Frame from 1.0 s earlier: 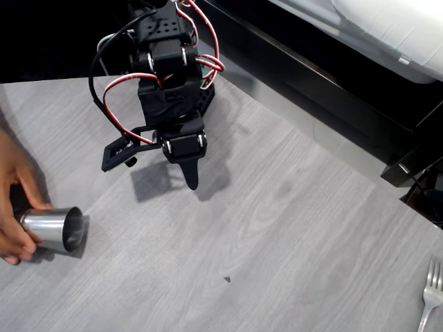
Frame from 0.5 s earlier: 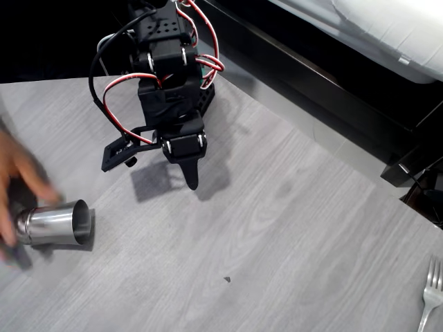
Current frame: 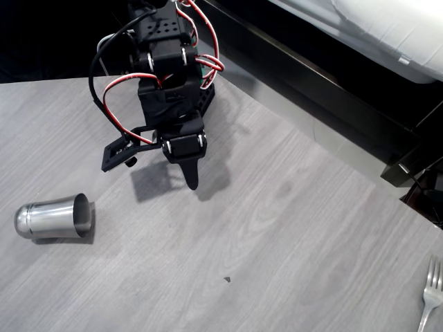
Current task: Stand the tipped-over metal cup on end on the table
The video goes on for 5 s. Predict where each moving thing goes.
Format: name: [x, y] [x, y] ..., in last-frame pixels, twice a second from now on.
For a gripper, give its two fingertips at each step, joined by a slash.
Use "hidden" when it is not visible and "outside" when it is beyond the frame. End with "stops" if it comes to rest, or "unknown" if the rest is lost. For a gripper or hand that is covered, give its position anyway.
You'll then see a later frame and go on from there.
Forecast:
gripper: [192, 190]/[192, 190] [192, 190]/[192, 190] [192, 190]/[192, 190] [192, 190]/[192, 190] [190, 190]/[190, 190] [66, 182]/[66, 182] [26, 165]/[20, 183] [34, 183]/[24, 218] [35, 202]/[24, 237] [41, 208]/[32, 243] [42, 215]/[36, 241]

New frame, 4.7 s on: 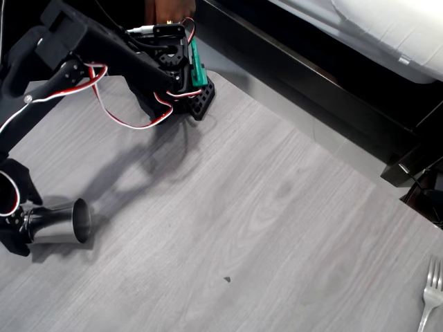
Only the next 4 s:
metal cup: [54, 223] [57, 225] [68, 227] [91, 232] [115, 237] [103, 241] [101, 263] [112, 283] [122, 294]
gripper: [39, 211]/[30, 246] [44, 219]/[39, 244] [33, 211]/[28, 237] [68, 222]/[67, 250] [78, 238]/[85, 264] [68, 244]/[84, 262] [65, 265]/[90, 276] [72, 292]/[99, 302] [95, 305]/[122, 313]

